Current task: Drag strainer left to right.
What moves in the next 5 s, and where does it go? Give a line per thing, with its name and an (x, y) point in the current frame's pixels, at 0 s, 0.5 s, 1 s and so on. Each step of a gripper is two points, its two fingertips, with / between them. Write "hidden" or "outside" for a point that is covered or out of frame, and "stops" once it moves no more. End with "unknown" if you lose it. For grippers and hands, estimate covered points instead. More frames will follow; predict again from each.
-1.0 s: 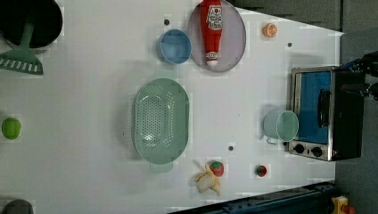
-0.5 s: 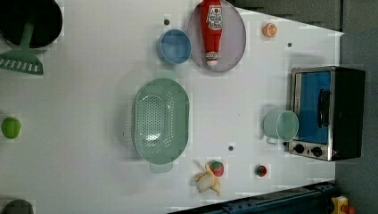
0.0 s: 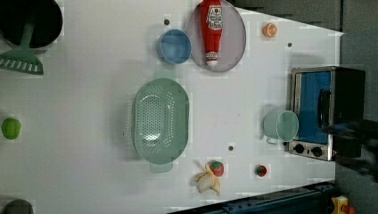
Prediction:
green oval strainer: (161, 121) (161, 121) (161, 121) (162, 121) (162, 121) (162, 121) (164, 121) (180, 120) (194, 114) (215, 110) (226, 113)
black two-finger gripper: (322, 129)/(334, 158) (198, 128)/(217, 158) (172, 111)/(182, 144) (154, 105)/(160, 135) (157, 110)/(162, 138) (161, 106)/(165, 134) (168, 98)/(171, 126) (188, 100)/(190, 127) (206, 93)/(206, 119) (223, 91)/(223, 116) (232, 95)/(234, 119)

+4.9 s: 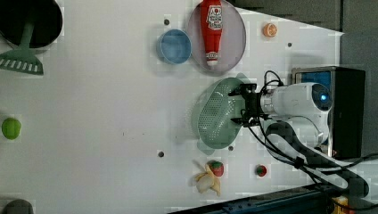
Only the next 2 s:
green oval strainer: (223, 113) (237, 115) (248, 116) (252, 117) (252, 117)
black two-finger gripper: (228, 95)/(230, 119) (243, 95)/(245, 119) (254, 96)/(256, 120) (259, 101)/(262, 124) (258, 106)/(265, 128)

